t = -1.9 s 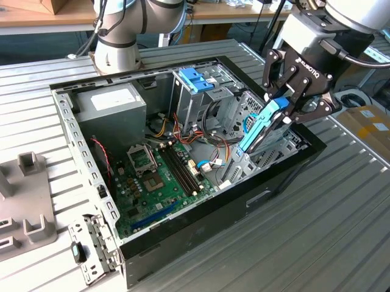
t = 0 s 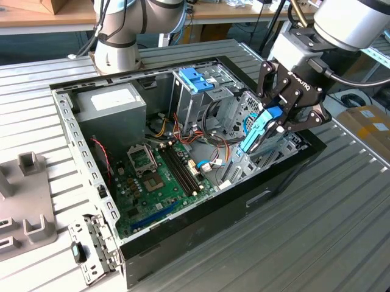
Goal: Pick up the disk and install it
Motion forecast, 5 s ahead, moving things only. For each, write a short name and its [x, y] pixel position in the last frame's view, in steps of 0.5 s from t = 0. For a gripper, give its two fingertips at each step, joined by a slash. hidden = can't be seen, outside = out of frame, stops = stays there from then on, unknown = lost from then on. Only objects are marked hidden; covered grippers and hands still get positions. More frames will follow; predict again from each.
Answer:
hard disk in blue caddy: [266, 131] [259, 141] [253, 151] [250, 155] stops
gripper: [261, 123]/[270, 134] [260, 121]/[272, 136] [259, 120]/[273, 137] [261, 116]/[275, 133] [263, 113]/[277, 130] [268, 117]/[274, 125] [278, 118]/[278, 118] [286, 115]/[286, 116] [288, 113]/[288, 113] stops

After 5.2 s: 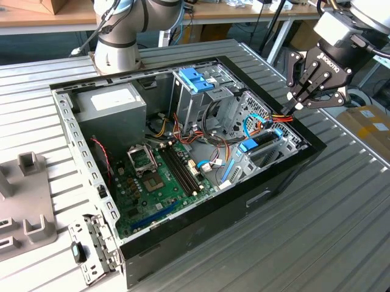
gripper: [288, 113]/[288, 113] [289, 112]/[290, 113] [293, 111]/[293, 112] [295, 111]/[295, 111] [296, 111]/[296, 111] [296, 112]/[296, 112] stops

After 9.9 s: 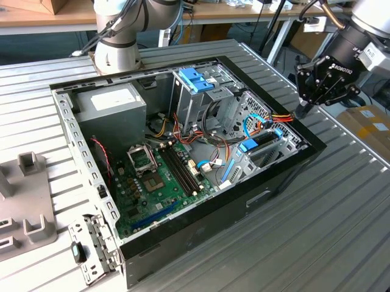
gripper: [301, 112]/[301, 112] [299, 111]/[299, 111] [299, 108]/[299, 108] [298, 108]/[298, 108] [297, 109]/[297, 109] [296, 110]/[296, 110] [295, 110]/[297, 111] [292, 109]/[300, 111] [291, 110]/[300, 112] stops

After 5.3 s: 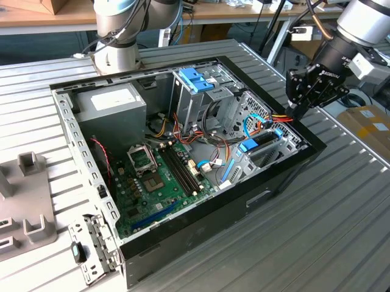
gripper: [289, 114]/[297, 115] [289, 114]/[297, 115] [291, 115]/[296, 115] [292, 115]/[295, 115] [292, 115]/[294, 115] [292, 115]/[294, 115] [293, 112]/[296, 113] [293, 112]/[296, 113] [290, 114]/[293, 114] [288, 115]/[291, 116] [287, 116]/[290, 117]

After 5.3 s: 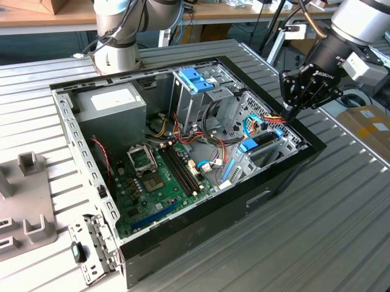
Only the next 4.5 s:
multicoloured power cable: [266, 122] [263, 123] [261, 124] [258, 124] [255, 124] [254, 125] [253, 126] [252, 126] [255, 126] [257, 125]
gripper: [286, 116]/[289, 117] [284, 117]/[287, 118] [282, 118]/[285, 119] [280, 119]/[283, 120] [276, 118]/[279, 118] [276, 119]/[279, 120] [275, 121]/[277, 121] [274, 121]/[277, 122] [275, 121]/[278, 121] [277, 120]/[280, 121]

